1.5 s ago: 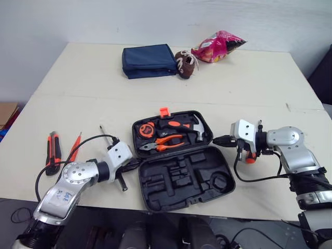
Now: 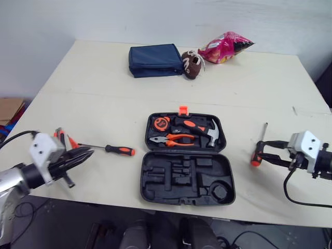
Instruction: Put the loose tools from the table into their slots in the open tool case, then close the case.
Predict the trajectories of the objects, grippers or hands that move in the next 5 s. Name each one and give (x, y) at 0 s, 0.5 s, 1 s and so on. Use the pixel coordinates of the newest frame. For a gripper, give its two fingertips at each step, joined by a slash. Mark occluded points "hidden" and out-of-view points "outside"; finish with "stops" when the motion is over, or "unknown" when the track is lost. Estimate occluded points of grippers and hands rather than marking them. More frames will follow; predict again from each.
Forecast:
black and orange Phillips screwdriver: (109, 149) (108, 149) (107, 150) (107, 150) (109, 149) (111, 145) (115, 140) (106, 141) (107, 148) (110, 152) (124, 145)
left gripper: (91, 148)/(94, 151) (89, 150)/(100, 152) (86, 153)/(105, 153) (95, 153)/(116, 153) (116, 147)/(132, 150) (117, 141)/(131, 147) (107, 143)/(117, 146) (97, 147)/(105, 152) (91, 156)/(106, 165) (90, 161)/(108, 172) (107, 151)/(119, 163)
right gripper: (259, 143)/(256, 155) (256, 137)/(251, 154) (252, 132)/(245, 154) (247, 130)/(240, 154) (242, 131)/(236, 155) (239, 130)/(232, 154) (235, 129)/(229, 154) (233, 128)/(227, 153) (225, 134)/(222, 163) (220, 139)/(219, 171) (220, 139)/(219, 171)

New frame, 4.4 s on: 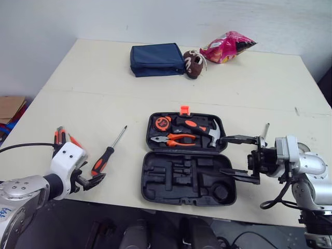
black and orange Phillips screwdriver: (107, 153) (121, 147) (135, 140) (151, 141) (171, 153) (179, 160) (181, 158) (181, 156) (183, 156) stops
orange and black utility knife: (60, 148) (60, 148) (60, 148) (60, 148) (60, 148) (60, 148) (61, 147) (62, 147) (64, 146) stops
left gripper: (87, 163)/(106, 174) (104, 153)/(116, 165) (120, 143)/(127, 155) (138, 141)/(140, 152) (157, 151)/(157, 160) (166, 157)/(165, 164) (168, 155)/(166, 165) (174, 149)/(171, 161) (179, 151)/(177, 158) (185, 152)/(184, 156) (189, 153)/(189, 155)
right gripper: (219, 139)/(219, 171) (220, 139)/(219, 171) (220, 139)/(219, 172) (223, 140)/(221, 173) (228, 144)/(225, 175) (232, 146)/(228, 176) (234, 153)/(230, 183) (234, 156)/(230, 185) (235, 153)/(229, 181) (235, 149)/(229, 177) (236, 146)/(227, 172)

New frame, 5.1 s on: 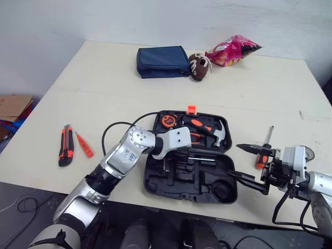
black tool case: (190, 157) (188, 157) (183, 157) stops
black and orange Phillips screwdriver: (184, 158) (182, 157) (175, 157) stops
black and orange flathead screwdriver: (266, 149) (263, 148) (256, 145) (257, 146) (259, 147) (260, 146) (259, 140) (212, 129) (196, 147) (195, 164) (197, 166)
orange voltage tester pen: (85, 145) (81, 147) (75, 151) stops
orange and black utility knife: (66, 145) (62, 148) (56, 152) (57, 151) stops
left gripper: (190, 153)/(189, 156) (142, 151)/(142, 153) (25, 147)/(26, 149) (73, 143)/(74, 156) (120, 139)/(123, 162) (158, 136)/(162, 168) (158, 135)/(163, 168) (145, 139)/(150, 172) (135, 145)/(140, 177) (129, 149)/(136, 180) (129, 149)/(135, 180)
right gripper: (236, 145)/(227, 172) (244, 142)/(233, 167) outside outside outside (262, 151)/(253, 157) (264, 151)/(255, 153) (226, 136)/(222, 147) (213, 147)/(211, 158) (211, 159)/(210, 168) (212, 159)/(210, 175)

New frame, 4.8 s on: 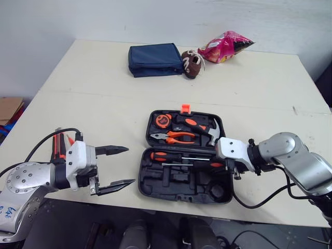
black tool case: (185, 157) (185, 157) (186, 157) (185, 157) (183, 157) (183, 158) (182, 159) (177, 159) (180, 159) stops
black and orange Phillips screwdriver: (177, 157) (177, 157) (178, 157) (178, 157) (176, 158) (175, 159) (174, 159) (170, 159) (172, 159) stops
black and orange flathead screwdriver: (197, 165) (198, 167) (198, 167) (197, 168) (194, 168) (194, 169) (193, 169) (189, 169) (192, 169) stops
orange voltage tester pen: (76, 149) (76, 149) (78, 148) (77, 149) (75, 151) (75, 151) (74, 152) (68, 156) (71, 153) (75, 150) (79, 147)
orange and black utility knife: (58, 149) (58, 149) (59, 149) (58, 149) (55, 151) (55, 152) (54, 153) (49, 157) (52, 155) (54, 153) (55, 153)
left gripper: (129, 149)/(136, 180) (128, 149)/(134, 180) (128, 149)/(135, 179) (131, 149)/(138, 179) (132, 149)/(139, 179) (85, 142)/(98, 166) (0, 147)/(23, 164) (8, 148)/(16, 166) (47, 151)/(68, 157) (66, 152)/(89, 153) (72, 152)/(89, 153)
right gripper: (213, 160)/(211, 170) (212, 157)/(209, 183) (195, 156)/(195, 167) (190, 159)/(191, 164) (189, 160)/(189, 164) (229, 146)/(228, 151) (317, 148)/(297, 168) (319, 151)/(302, 171) (255, 132)/(246, 155) (225, 123)/(220, 150) (217, 122)/(213, 150)

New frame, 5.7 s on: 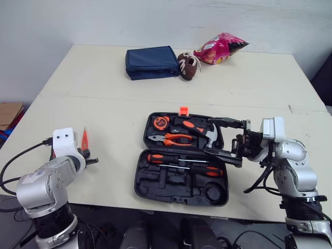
orange voltage tester pen: (85, 142) (123, 150) (161, 157) (166, 168) (167, 169) stops
orange and black utility knife: (56, 153) (57, 151) (59, 150) (58, 150) (60, 148) stops
left gripper: (79, 151)/(89, 153) (113, 153)/(117, 158) (147, 155)/(145, 164) (154, 163)/(152, 172) (157, 164)/(156, 173) (157, 163)/(154, 175) (156, 162)/(152, 176) (157, 160)/(154, 177) (164, 162)/(163, 170) (170, 167)/(169, 169) (172, 168)/(171, 170)
right gripper: (207, 120)/(203, 150) (213, 129)/(209, 161) (220, 138)/(215, 171) (220, 142)/(215, 174) (223, 150)/(219, 183) (224, 152)/(220, 185) (225, 154)/(221, 186) (226, 155)/(222, 187) (224, 152)/(220, 183) (226, 152)/(222, 183) (229, 158)/(225, 188)

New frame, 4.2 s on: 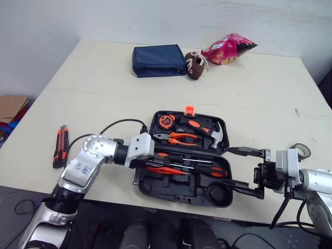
black tool case: (187, 159) (187, 159) (187, 159) (185, 159) (183, 159) (180, 159) (178, 159) (181, 159) (181, 159) (180, 159) (183, 160)
black and orange Phillips screwdriver: (179, 158) (179, 158) (179, 158) (177, 159) (176, 159) (173, 159) (170, 159) (173, 159) (173, 159) (172, 159) (175, 159)
black and orange flathead screwdriver: (198, 170) (198, 170) (198, 170) (197, 169) (195, 169) (192, 169) (189, 169) (192, 169) (192, 169) (191, 169) (195, 170)
orange voltage tester pen: (165, 170) (165, 171) (166, 171) (164, 171) (163, 171) (160, 172) (158, 172) (161, 172) (161, 172) (160, 172) (163, 172)
orange and black utility knife: (61, 147) (61, 147) (61, 147) (59, 149) (57, 151) (53, 154) (50, 156) (53, 154) (53, 154) (51, 156) (114, 139)
left gripper: (168, 164)/(167, 166) (171, 169)/(171, 171) (172, 167)/(171, 170) (105, 140)/(117, 151) (64, 124)/(84, 140) outside (13, 141)/(30, 149) (41, 153)/(68, 151) (45, 150)/(70, 150) (44, 156)/(61, 155) (110, 137)/(116, 147)
right gripper: (224, 149)/(219, 181) (227, 154)/(223, 184) (230, 160)/(226, 190) (294, 165)/(279, 190) (331, 169)/(310, 190) outside (261, 136)/(246, 158) (217, 129)/(210, 157) (216, 131)/(208, 159) (222, 129)/(213, 156) (232, 139)/(222, 166)

